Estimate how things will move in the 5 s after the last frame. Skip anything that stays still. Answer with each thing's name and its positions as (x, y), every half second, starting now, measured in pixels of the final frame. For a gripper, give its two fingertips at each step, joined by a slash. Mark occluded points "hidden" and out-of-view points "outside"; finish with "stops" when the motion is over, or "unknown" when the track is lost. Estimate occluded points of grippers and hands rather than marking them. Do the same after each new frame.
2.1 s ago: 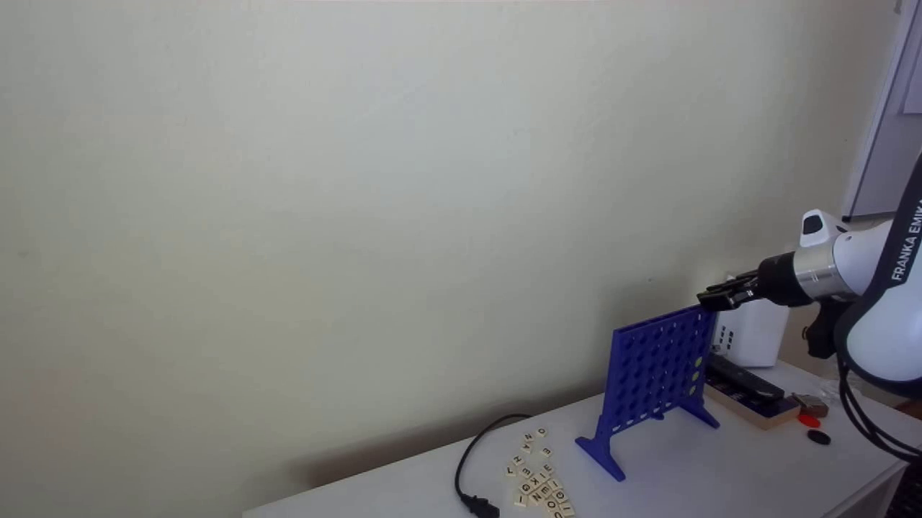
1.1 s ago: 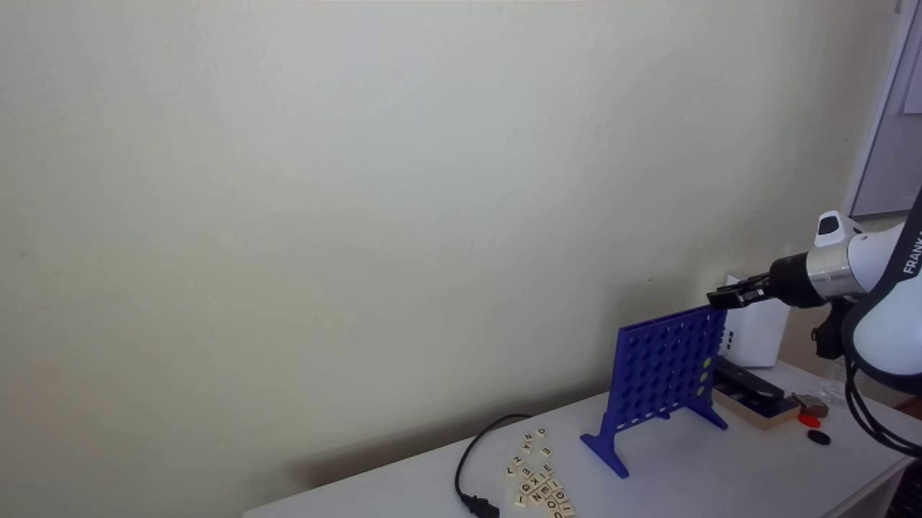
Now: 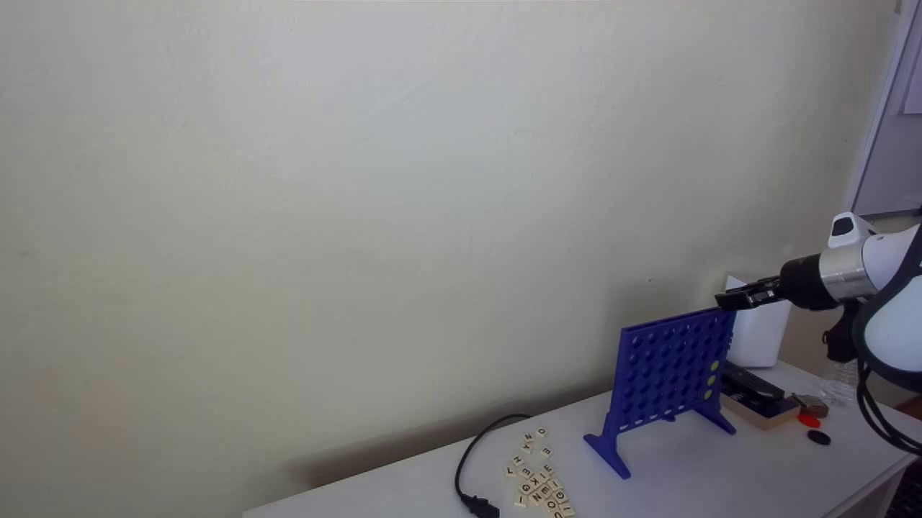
gripper: (725, 296)/(712, 301) (729, 295)/(716, 300) (731, 299)/(717, 304) (730, 298)/(717, 304) (740, 297)/(717, 308) (751, 296)/(717, 309) (753, 297)/(717, 306) (754, 276)/(716, 279) (749, 263)/(711, 266) (737, 254)/(699, 261) (760, 235)/(718, 246)

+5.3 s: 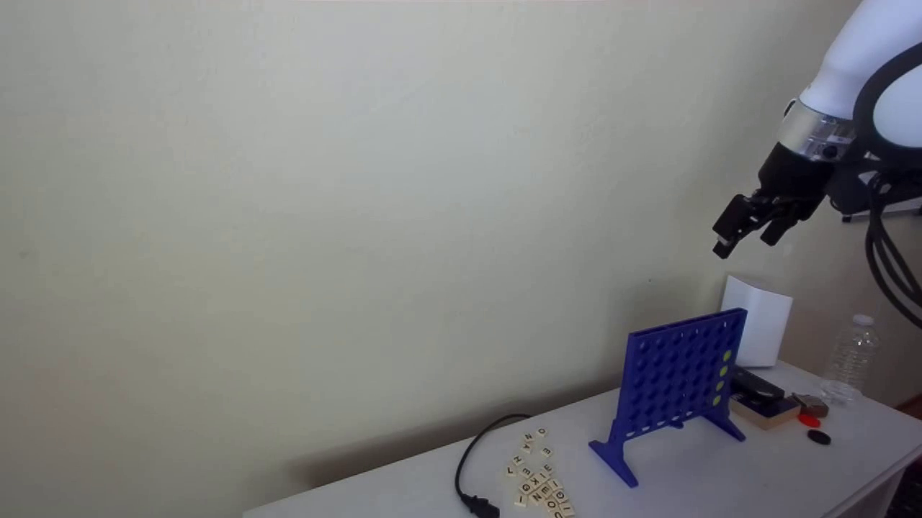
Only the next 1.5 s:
gripper: (763, 240)/(719, 252) (777, 259)/(729, 270) (791, 286)/(740, 294) (792, 307)/(743, 315)

